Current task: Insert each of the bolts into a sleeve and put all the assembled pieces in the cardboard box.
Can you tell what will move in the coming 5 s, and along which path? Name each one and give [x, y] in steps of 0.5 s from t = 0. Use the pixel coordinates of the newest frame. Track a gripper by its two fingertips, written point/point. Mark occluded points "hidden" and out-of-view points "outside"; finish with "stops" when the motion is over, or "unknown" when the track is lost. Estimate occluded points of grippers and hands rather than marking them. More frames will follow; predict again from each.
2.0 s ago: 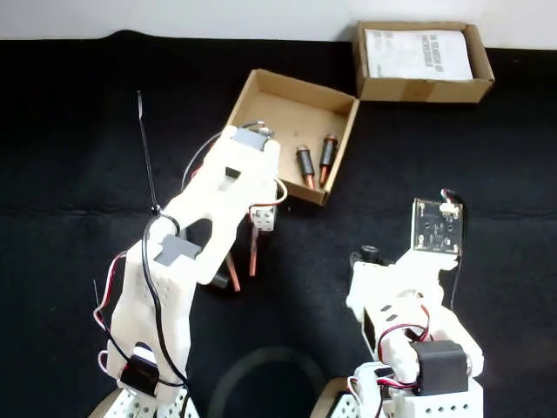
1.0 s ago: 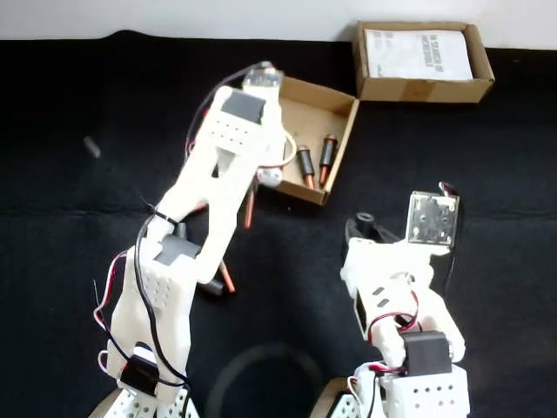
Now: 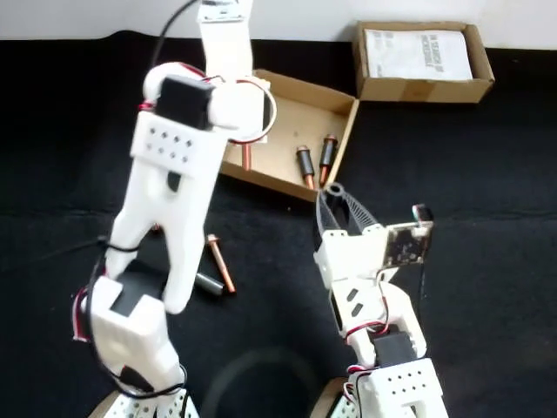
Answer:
copper bolt: [246, 138] [216, 104] [180, 123] [219, 123] [278, 126] [316, 139] [324, 155] [327, 164] [326, 168] [325, 172] [319, 203]
black sleeve: [335, 195] [337, 187] [325, 187] [322, 187] [322, 187] [322, 187] hidden hidden hidden hidden [319, 206]
left gripper: [239, 124]/[255, 125] [203, 90]/[225, 92] [167, 109]/[189, 113] [208, 108]/[227, 112] [269, 110]/[288, 115] [309, 122]/[329, 129] [317, 138]/[337, 146] [321, 147]/[339, 156] [319, 152]/[337, 161] [318, 157]/[335, 166] [310, 191]/[340, 199]
right gripper: [320, 192]/[343, 192] [322, 185]/[344, 184] [310, 187]/[333, 186] [307, 188]/[331, 187] [307, 188]/[331, 187] [307, 188]/[331, 187] [307, 188]/[331, 187] [307, 188]/[331, 187] [307, 189]/[331, 188] [307, 190]/[331, 189] [305, 200]/[330, 200]

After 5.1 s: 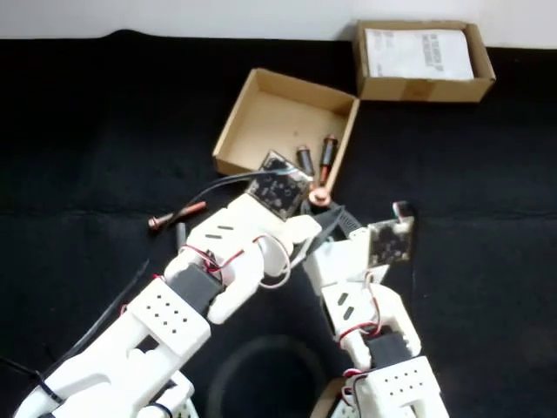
copper bolt: [318, 211] [319, 209] [319, 208] [325, 207] [312, 172] [293, 129] [291, 131] [293, 144] [292, 154] hidden hidden
black sleeve: [319, 206] [319, 204] [320, 204] [326, 201] [312, 164] [293, 119] hidden hidden hidden hidden hidden
left gripper: [308, 199]/[342, 207] [300, 192]/[333, 202] [252, 172]/[263, 178] [152, 187]/[158, 189] [117, 223]/[123, 223] [101, 261]/[107, 261] [96, 272]/[102, 270] [95, 275]/[101, 273] stops
right gripper: [305, 202]/[330, 203] [305, 200]/[330, 201] [306, 199]/[331, 200] [311, 195]/[336, 195] [297, 159]/[321, 159] [278, 115]/[302, 114] [277, 120]/[300, 119] [281, 138]/[302, 135] [279, 150]/[305, 146] [266, 151]/[299, 145] [243, 131]/[280, 122]

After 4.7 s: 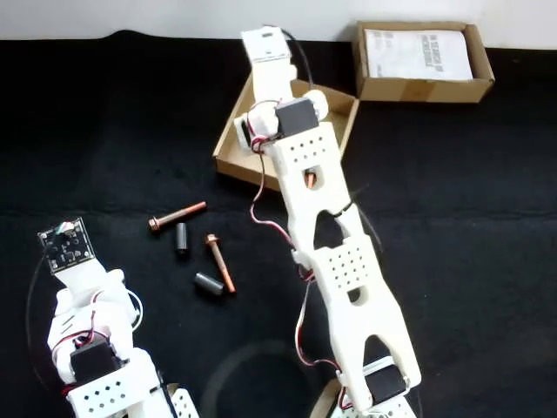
right gripper: [259, 149]/[293, 143] [233, 119]/[271, 109] [223, 196]/[257, 177] [212, 296]/[238, 272] [214, 299]/[235, 275] [208, 298]/[227, 275] [200, 292]/[219, 269] [191, 286]/[211, 262] [195, 294]/[215, 269] [195, 293]/[213, 270] [197, 292]/[210, 274]

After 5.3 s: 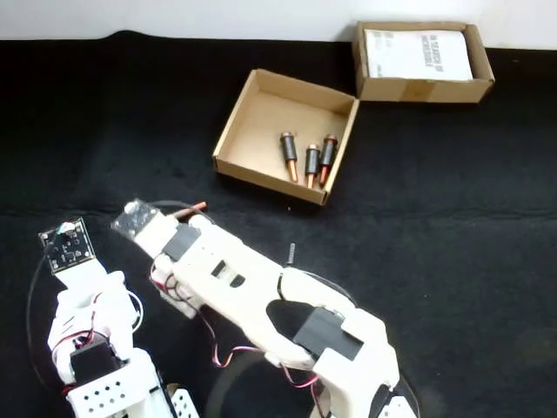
black sleeve: hidden hidden hidden hidden [232, 206] [296, 202] [321, 233] [341, 252] [350, 253] stops
left gripper: [94, 278]/[100, 276] [94, 278]/[100, 276] [94, 278]/[100, 276] [95, 278]/[101, 277] [98, 279]/[104, 277] [115, 272]/[121, 272] [144, 250]/[151, 250] [170, 251]/[178, 252] [188, 269]/[198, 270] [197, 261]/[221, 261] [194, 258]/[237, 255]
right gripper: [198, 292]/[208, 276] [197, 288]/[207, 274] [191, 270]/[202, 255] [196, 242]/[209, 228] [223, 222]/[242, 210] [283, 217]/[308, 214] [307, 246]/[332, 245] [328, 264]/[352, 264] [337, 263]/[359, 266] stops

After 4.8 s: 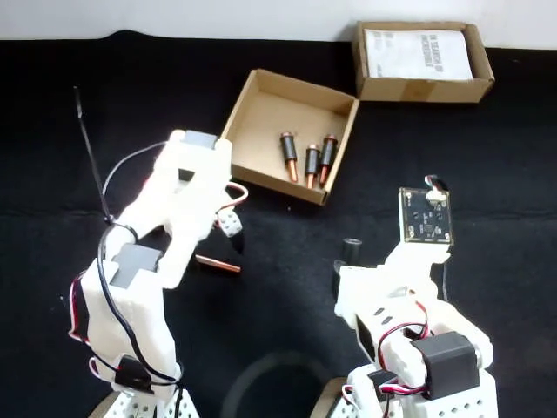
black sleeve: [350, 253] [349, 257] [345, 244] [342, 231] [336, 218] [321, 209] [312, 203] [312, 202] hidden hidden hidden
copper bolt: [210, 261] [210, 261] [212, 247] [215, 233] [218, 217] [227, 195] [249, 179] [292, 171] [311, 166] [314, 163] [316, 161]
left gripper: [197, 256]/[240, 253] [191, 260]/[233, 258] [198, 244]/[230, 243] [205, 227]/[226, 228] [212, 209]/[225, 211] [219, 185]/[233, 186] [241, 167]/[255, 169] [283, 161]/[300, 165] [303, 155]/[320, 160] [307, 150]/[325, 154] [311, 144]/[329, 149]
right gripper: [337, 263]/[359, 266] [336, 266]/[359, 269] [332, 253]/[355, 256] [328, 240]/[351, 242] [322, 227]/[345, 230] [307, 217]/[329, 219] [298, 211]/[319, 212] [298, 211]/[318, 210] [298, 209]/[318, 207] [298, 206]/[319, 203] [298, 202]/[320, 199]

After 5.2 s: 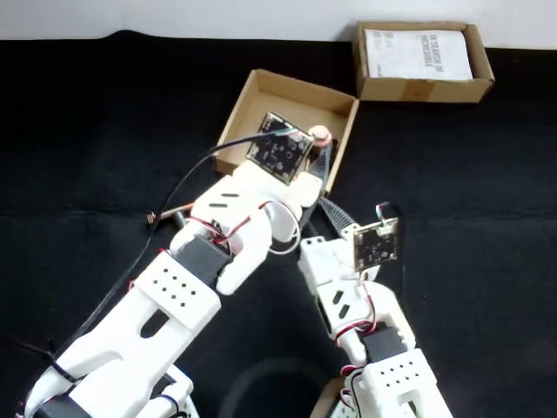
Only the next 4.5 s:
black sleeve: hidden hidden hidden hidden hidden [313, 196] [312, 196] [316, 190] [325, 174] [318, 125]
copper bolt: [318, 159] [320, 159] [323, 159] [322, 169] [317, 182] [313, 194] [312, 199] [316, 193] [324, 179] [318, 132]
left gripper: [312, 142]/[331, 146] [314, 143]/[332, 148] [315, 145]/[332, 150] [313, 155]/[330, 161] [308, 170]/[324, 176] [299, 179]/[326, 187] [271, 183]/[308, 200] [205, 191]/[236, 207] [106, 213]/[111, 214] [83, 236]/[89, 237]
right gripper: [298, 201]/[320, 198] [301, 200]/[323, 197] [303, 199]/[326, 196] [303, 200]/[326, 197] [301, 200]/[325, 197] [301, 201]/[324, 197] [300, 201]/[322, 197] [304, 195]/[326, 191] [312, 179]/[335, 175] [304, 128]/[329, 126]

